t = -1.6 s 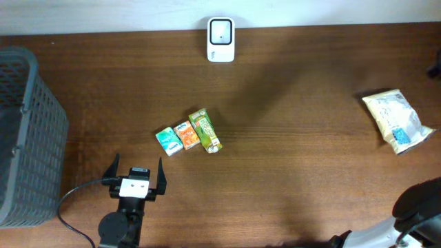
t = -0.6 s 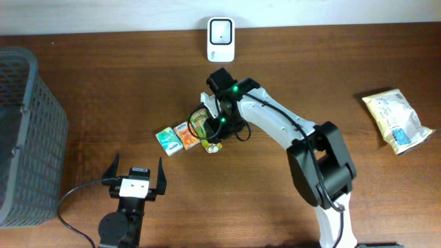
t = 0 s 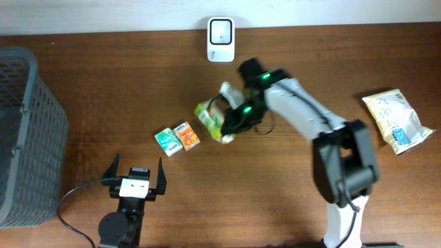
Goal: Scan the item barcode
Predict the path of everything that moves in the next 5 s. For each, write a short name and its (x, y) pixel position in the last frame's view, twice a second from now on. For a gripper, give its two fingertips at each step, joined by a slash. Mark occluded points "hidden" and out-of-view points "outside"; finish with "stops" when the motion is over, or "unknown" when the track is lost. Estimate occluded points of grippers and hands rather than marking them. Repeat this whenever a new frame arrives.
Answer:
green snack packet: (214, 122) (221, 80) (228, 38) (233, 9) (234, 15) (236, 21) (282, 56) (344, 97) (361, 109) (359, 112) (359, 112)
pale yellow bag with blue label: (398, 121) (398, 121) (398, 121) (398, 121) (398, 121) (398, 121) (398, 121) (404, 124) (408, 126) stops
robot's right gripper: (223, 132)/(223, 132) (259, 93)/(259, 93) (241, 53)/(241, 53) (244, 19)/(244, 19) (245, 27)/(245, 27) (245, 31)/(245, 31) (281, 68)/(281, 68) (352, 113)/(353, 113) (356, 106)/(364, 110) (235, 99)/(247, 97) (209, 118)/(220, 114)

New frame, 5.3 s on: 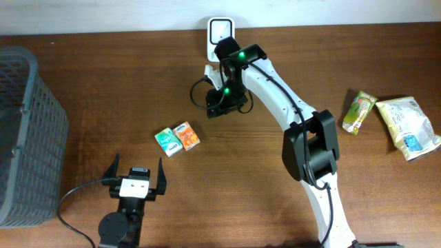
orange tissue pack: (187, 136) (187, 136) (189, 135) (204, 128) (207, 129) (220, 101) (227, 77) (230, 60) hidden hidden hidden
robot's right gripper: (208, 117)/(219, 113) (193, 134)/(200, 131) (194, 139)/(194, 139) (210, 131)/(218, 129) (210, 129)/(213, 128) (229, 103)/(229, 103) (231, 80)/(231, 80) (236, 60)/(236, 60) (232, 12)/(232, 12) (230, 27)/(230, 27) (230, 33)/(230, 33)

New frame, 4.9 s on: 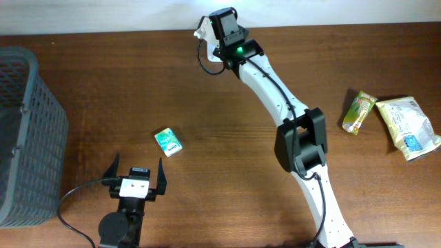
teal tissue pack: (168, 142) (168, 142) (168, 142) (168, 142) (167, 143) (167, 143) (186, 141) (194, 141) (194, 141) (207, 118) (221, 87)
robot's right gripper: (229, 37)/(229, 36) (276, 50)/(276, 50) (338, 106)/(353, 111) (232, 100)/(249, 99) (170, 136)/(176, 135) (173, 148)/(176, 148) (199, 143)/(200, 143) (197, 129)/(207, 125) (198, 141)/(203, 141) (211, 131)/(211, 131) (232, 88)/(232, 88)

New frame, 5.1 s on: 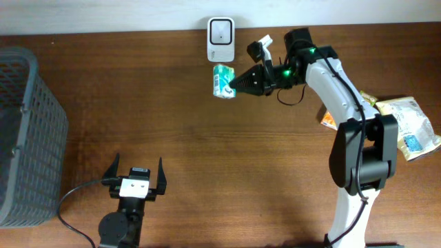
teal tissue pack: (224, 81) (247, 43) (254, 39) (243, 33) (233, 28) hidden hidden (291, 84) (320, 106) (342, 123) (342, 123)
robot's right gripper: (231, 85)/(231, 85) (253, 49)/(253, 49) (260, 44)/(260, 44) outside (228, 18)/(228, 18) (229, 25)/(229, 25) (230, 42)/(230, 41) (268, 67)/(268, 67) (345, 113)/(362, 117) (328, 63)/(368, 65) (354, 92)/(409, 85)

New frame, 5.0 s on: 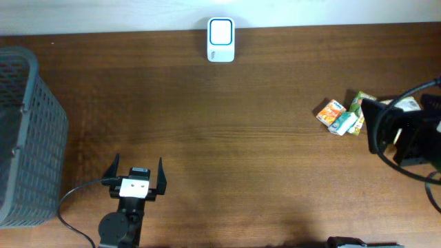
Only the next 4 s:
robot's right gripper: (354, 92)/(409, 85) (364, 84)/(424, 76) (334, 117)/(383, 109) (310, 145)/(351, 134) (298, 155)/(333, 144) stops

